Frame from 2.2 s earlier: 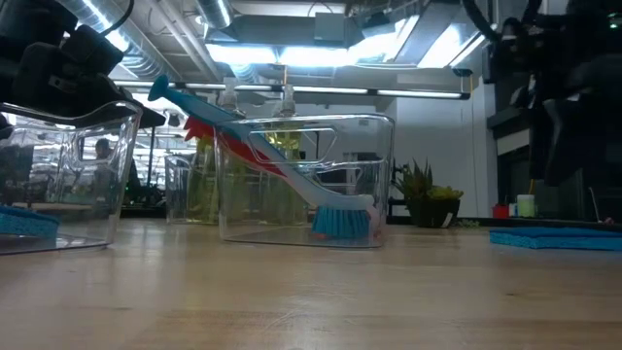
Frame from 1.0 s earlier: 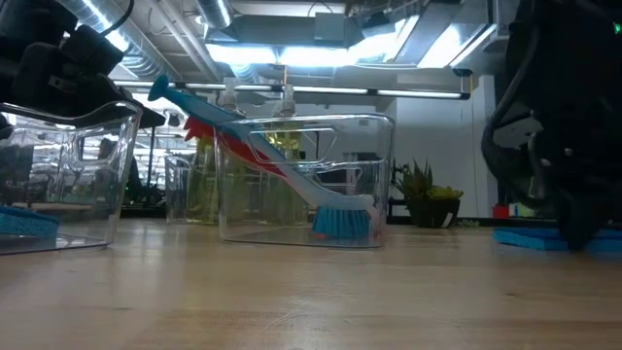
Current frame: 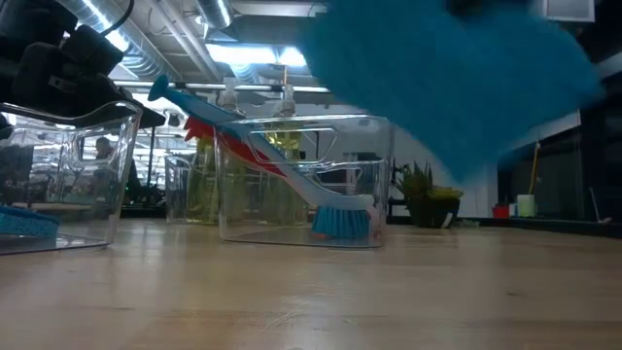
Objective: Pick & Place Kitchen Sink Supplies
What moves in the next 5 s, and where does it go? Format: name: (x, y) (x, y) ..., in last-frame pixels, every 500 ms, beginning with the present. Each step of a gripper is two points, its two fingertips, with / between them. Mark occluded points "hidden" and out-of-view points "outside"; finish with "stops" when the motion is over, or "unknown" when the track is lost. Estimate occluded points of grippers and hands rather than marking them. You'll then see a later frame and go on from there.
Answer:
blue sponge: (452, 80) hidden hidden hidden hidden hidden (4, 211) hidden hidden hidden hidden
robot's right gripper: (462, 39)/(461, 39) outside outside outside outside outside outside outside outside outside outside

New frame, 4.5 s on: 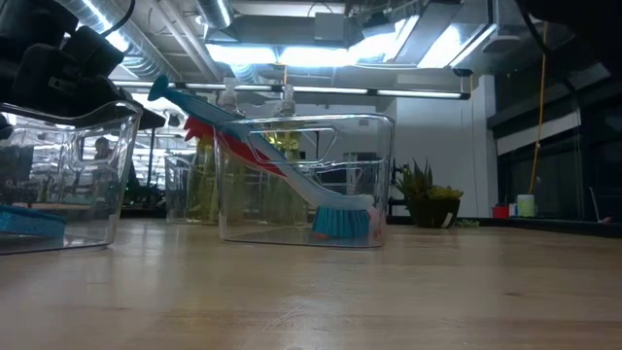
robot's right gripper: outside outside outside outside outside (401, 138)/(396, 139) outside outside outside outside outside

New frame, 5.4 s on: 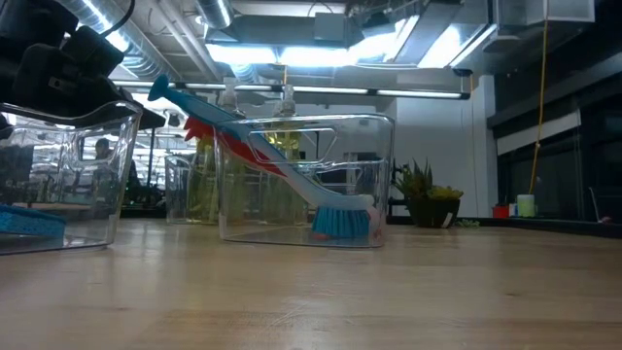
blue sponge: hidden (509, 155) (345, 14) hidden hidden hidden hidden (4, 199) (4, 199) hidden hidden

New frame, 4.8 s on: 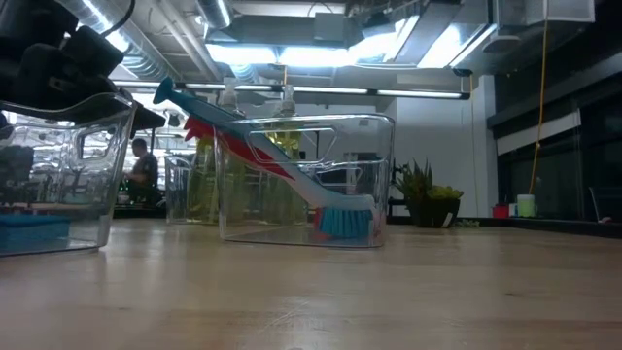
robot's right gripper: outside outside/(413, 31) outside outside outside outside outside outside outside outside outside

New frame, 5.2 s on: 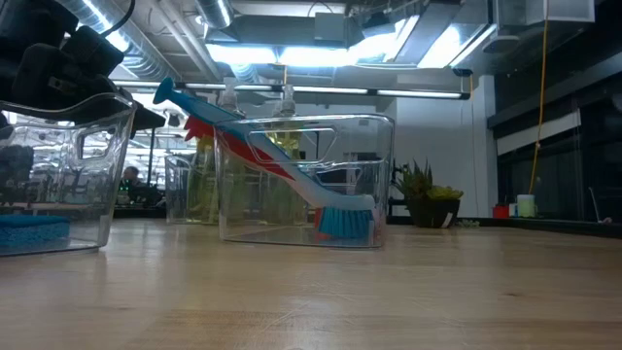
blue sponge: hidden hidden hidden hidden (21, 21) (21, 49) (21, 60) (33, 137) (40, 188) stops
robot's right gripper: outside outside outside outside outside (19, 15)/(20, 15) (17, 18)/(19, 20) (15, 13)/(39, 28) outside/(46, 25) outside outside

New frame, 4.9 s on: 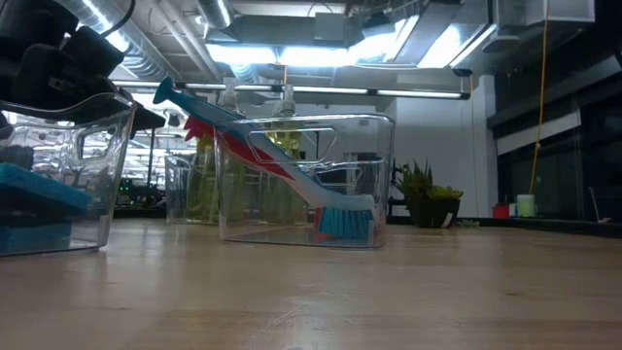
robot's right gripper: outside outside outside outside/(530, 16) (572, 100)/(516, 106) (572, 122)/(517, 125) stops

